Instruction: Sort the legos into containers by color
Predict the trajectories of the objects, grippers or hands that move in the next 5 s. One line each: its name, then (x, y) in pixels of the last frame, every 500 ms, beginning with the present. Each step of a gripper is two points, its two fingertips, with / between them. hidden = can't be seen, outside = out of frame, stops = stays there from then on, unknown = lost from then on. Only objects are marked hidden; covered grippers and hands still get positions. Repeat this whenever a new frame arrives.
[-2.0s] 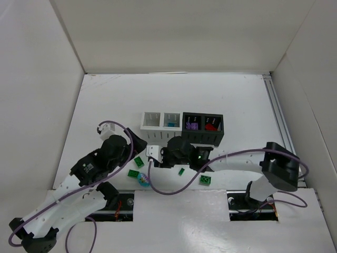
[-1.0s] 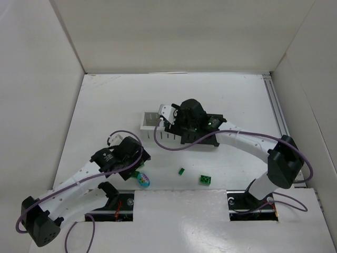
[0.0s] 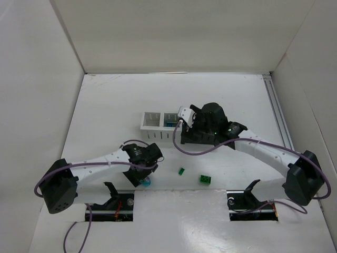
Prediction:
teal oval printed lego: (145, 180) (149, 176) (151, 173) (157, 158) (167, 132) (171, 123) stops
robot's left gripper: (140, 182)/(152, 172) (144, 177)/(152, 169) (144, 178)/(151, 171) (156, 149)/(163, 144) (160, 114)/(168, 111) (161, 117)/(176, 113) (142, 149)/(154, 140) (138, 161)/(148, 151) (133, 164)/(141, 154) (138, 160)/(142, 157) (144, 128)/(148, 124)
robot's right gripper: (184, 133)/(189, 116) (186, 131)/(192, 115) (187, 132)/(193, 115) (196, 127)/(205, 111) (210, 130)/(223, 114) (215, 135)/(228, 120) (212, 138)/(224, 123) (210, 140)/(221, 124) stops

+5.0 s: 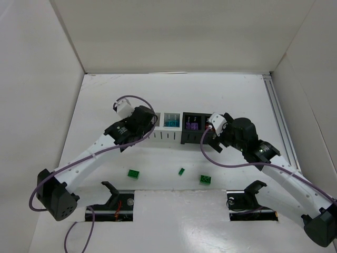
green square lego brick: (205, 180) (205, 180) (205, 180) hidden hidden hidden hidden (154, 124) stops
robot's left gripper: (144, 126)/(148, 122) (143, 114)/(151, 109) (138, 125)/(155, 115) (134, 140)/(151, 131) (131, 151)/(147, 141) (131, 163)/(145, 150) (130, 169)/(143, 154) (131, 174)/(144, 158) (134, 180)/(147, 165) (133, 178)/(143, 164) (132, 173)/(141, 162)
robot's right gripper: (210, 139)/(221, 124) (211, 142)/(221, 127) (200, 168)/(205, 150) (203, 187)/(208, 171) (201, 174)/(203, 168) (155, 120)/(157, 113) (145, 124)/(149, 108) (156, 122)/(160, 104) (167, 128)/(171, 111) (169, 126)/(174, 109) (171, 125)/(176, 108)

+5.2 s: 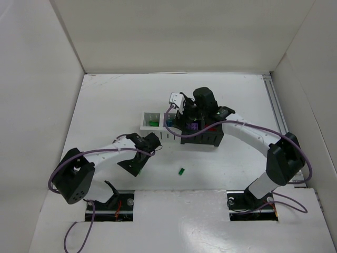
green rectangular lego brick: (136, 171) hidden hidden hidden (155, 123) stops
robot's left gripper: (135, 172)/(143, 162) (138, 170)/(142, 165) (146, 146)/(150, 141) (140, 115)/(145, 111) (147, 117)/(155, 112) (139, 123)/(157, 114) (133, 133)/(151, 125) (132, 135)/(150, 126) (131, 137)/(149, 128) (125, 141)/(141, 129) (121, 143)/(137, 131)
robot's right gripper: (172, 125)/(176, 108) (172, 125)/(177, 108) (179, 124)/(184, 107) (189, 133)/(195, 113) (189, 160)/(193, 141) (185, 171)/(185, 152) (184, 175)/(183, 157) (181, 173)/(180, 157) (179, 170)/(178, 165) (153, 133)/(153, 129) (178, 174)/(177, 162)

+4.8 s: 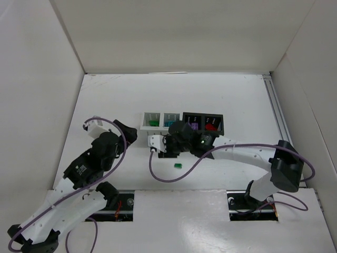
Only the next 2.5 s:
small green lego piece: (178, 166) hidden hidden hidden hidden (149, 123)
robot's left gripper: (120, 142)/(135, 129) (124, 147)/(140, 135) (125, 147)/(141, 136) (125, 146)/(141, 135) (120, 147)/(136, 135) (122, 146)/(138, 134)
robot's right gripper: (162, 153)/(161, 144) (176, 173)/(176, 166) (179, 169)/(179, 166) (161, 147)/(161, 144) (141, 121)/(141, 118) (147, 126)/(147, 107)

